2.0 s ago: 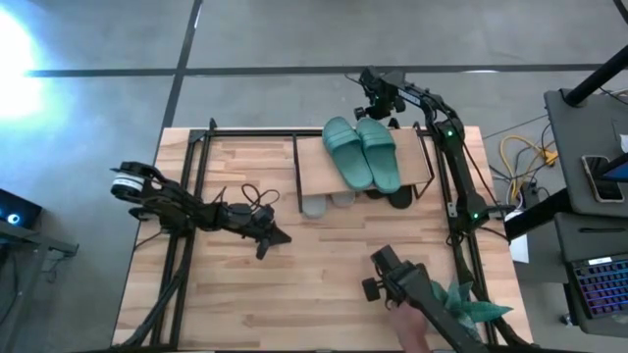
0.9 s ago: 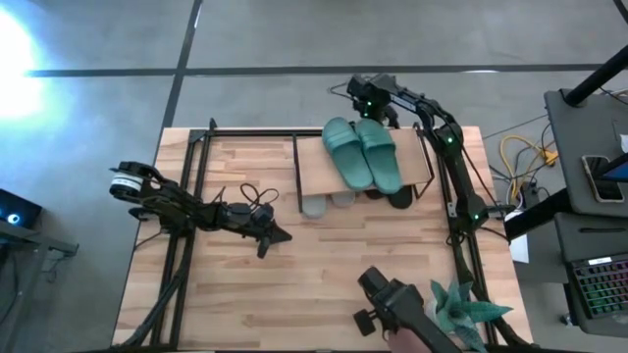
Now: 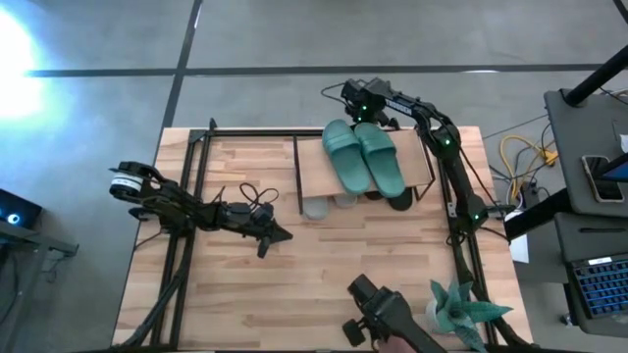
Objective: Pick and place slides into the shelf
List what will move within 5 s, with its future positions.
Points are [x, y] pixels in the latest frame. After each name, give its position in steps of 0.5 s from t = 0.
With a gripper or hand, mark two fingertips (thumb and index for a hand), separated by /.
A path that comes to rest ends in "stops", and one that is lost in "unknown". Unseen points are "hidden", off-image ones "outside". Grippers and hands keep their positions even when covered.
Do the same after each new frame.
human hand: [378, 342]/[394, 335] [385, 338]/[400, 332] [391, 335]/[406, 329] [394, 331]/[411, 323] [396, 314]/[413, 309] outside outside outside outside outside outside
robot's left gripper: [294, 236]/[294, 236] [293, 236]/[293, 236] [294, 236]/[294, 236] [294, 236]/[294, 236] [293, 233]/[293, 233] [292, 223]/[292, 223] [291, 225]/[291, 225] [291, 227]/[291, 227] [286, 232]/[286, 232] [285, 224]/[285, 224] [285, 223]/[285, 223]
robot's right gripper: [358, 141]/[359, 140] [366, 147]/[367, 146] [375, 131]/[377, 130] [372, 134]/[374, 133] [380, 98]/[382, 98] [354, 92]/[355, 92] [390, 170]/[391, 170] [429, 217]/[431, 217] [403, 210]/[405, 211] [416, 219]/[418, 219] [404, 225]/[406, 226]

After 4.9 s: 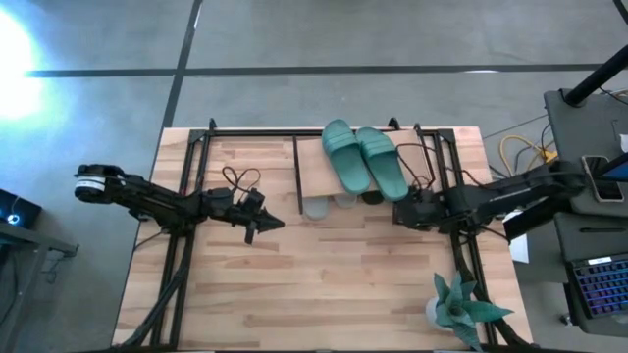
robot's right gripper: [407, 224]/[408, 225] [407, 220]/[408, 220] [404, 205]/[406, 205] [397, 218]/[399, 218] [413, 151]/[415, 151] [442, 134]/[444, 135] [434, 121]/[435, 122] [410, 101]/[411, 102] [408, 108]/[410, 108] [414, 117]/[416, 118] [419, 120]/[421, 120]

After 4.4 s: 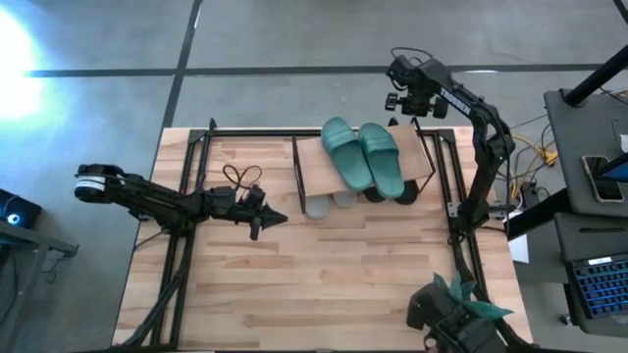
robot's left gripper: [288, 218]/[288, 218] [288, 218]/[288, 218] [288, 218]/[288, 218] [288, 217]/[288, 217] [288, 213]/[288, 213] [288, 212]/[288, 212] [287, 188]/[287, 188] [265, 179]/[265, 179] [246, 190]/[246, 190] [243, 184]/[243, 184] [245, 195]/[245, 195]
robot's right gripper: [413, 116]/[415, 116] [417, 121]/[419, 121] [417, 121]/[419, 121] [424, 100]/[426, 100] [391, 119]/[392, 118] [372, 200]/[372, 198] [410, 189]/[410, 188] [409, 198]/[409, 196] [401, 204]/[401, 202] [398, 211]/[397, 209] [395, 212]/[395, 211]

